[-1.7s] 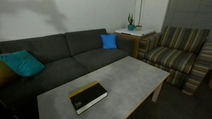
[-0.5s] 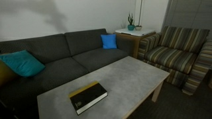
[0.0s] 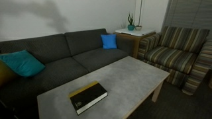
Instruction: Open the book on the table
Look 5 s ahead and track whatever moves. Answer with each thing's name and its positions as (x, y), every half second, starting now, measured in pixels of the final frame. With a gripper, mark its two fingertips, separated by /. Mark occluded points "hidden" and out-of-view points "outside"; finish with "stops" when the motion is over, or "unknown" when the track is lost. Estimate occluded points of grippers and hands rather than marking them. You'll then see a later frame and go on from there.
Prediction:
gripper: outside outside outside (73, 9)/(52, 10) (85, 37)/(64, 35) (92, 48)/(72, 46) (96, 54)/(77, 53) (106, 73)/(89, 71) (111, 82)/(96, 79) stops

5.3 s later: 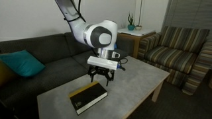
black and yellow book: (88, 98) (88, 98) (88, 98) (88, 98) (88, 98) (88, 98) (88, 97) (87, 96) (87, 95) (86, 94) (86, 92)
gripper: (107, 85)/(93, 82) (106, 97)/(94, 93) (111, 101)/(101, 96) (109, 110)/(99, 103) (103, 107)/(99, 103) (98, 104)/(98, 104) (94, 103)/(94, 103) (91, 101)/(91, 101) (92, 96)/(92, 96) (93, 87)/(93, 87) (86, 80)/(86, 80)

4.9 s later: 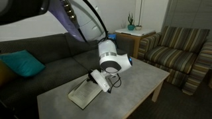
gripper: (88, 81)/(88, 81) (77, 75)/(77, 75) (73, 75)/(73, 75) (82, 87)/(82, 87) (97, 94)/(97, 94) (97, 98)/(96, 98) (93, 99)/(93, 98) (91, 98)/(91, 98) stops

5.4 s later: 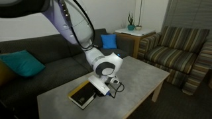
black and yellow book: (86, 93) (86, 93) (86, 93) (86, 93) (85, 93) (85, 92) (84, 92) (84, 91) (84, 89) (83, 88) (82, 87)
gripper: (95, 97)/(95, 97) (96, 100)/(96, 100) (92, 102)/(92, 102) (88, 101)/(88, 100) (88, 99)/(88, 99) (85, 95)/(85, 94) (82, 90)/(82, 90) (80, 85)/(80, 85) (79, 81)/(79, 81) (78, 78)/(78, 78) (76, 76)/(76, 76)

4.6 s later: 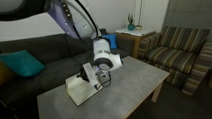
gripper: (78, 78)/(78, 77) (76, 76)/(76, 76) (72, 76)/(72, 76) (71, 76)/(71, 75) (69, 75)/(69, 75) (66, 75)/(66, 75) (65, 76)/(65, 76) (67, 77)/(67, 77) (70, 76)/(70, 76) stops

